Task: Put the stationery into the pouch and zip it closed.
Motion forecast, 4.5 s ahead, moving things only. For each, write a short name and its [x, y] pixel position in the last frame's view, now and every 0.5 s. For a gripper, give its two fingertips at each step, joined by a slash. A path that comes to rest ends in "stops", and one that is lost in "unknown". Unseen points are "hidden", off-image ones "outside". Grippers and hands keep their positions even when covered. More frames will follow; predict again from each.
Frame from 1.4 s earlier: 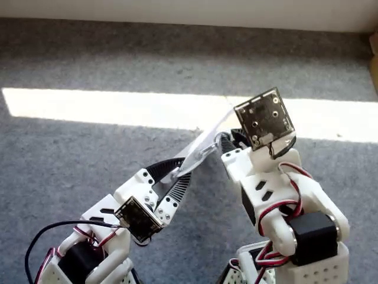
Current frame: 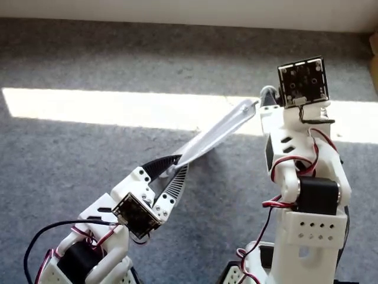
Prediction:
translucent zip pouch with white trim: [210, 140] [200, 169] [190, 198] [186, 209] stops
left gripper: [185, 154]/[189, 157] [160, 154]/[174, 160] [134, 153]/[159, 163] [99, 147]/[125, 153] [91, 151]/[94, 152] [106, 175]/[109, 176] [105, 188]/[108, 188] [105, 194]/[108, 195] stops
right gripper: [269, 89]/[273, 90] [276, 129]/[280, 129] [283, 169]/[287, 169] [278, 186]/[280, 187] [262, 183]/[266, 183] [257, 184]/[261, 184] [261, 192]/[264, 193] [262, 202]/[265, 202] stops

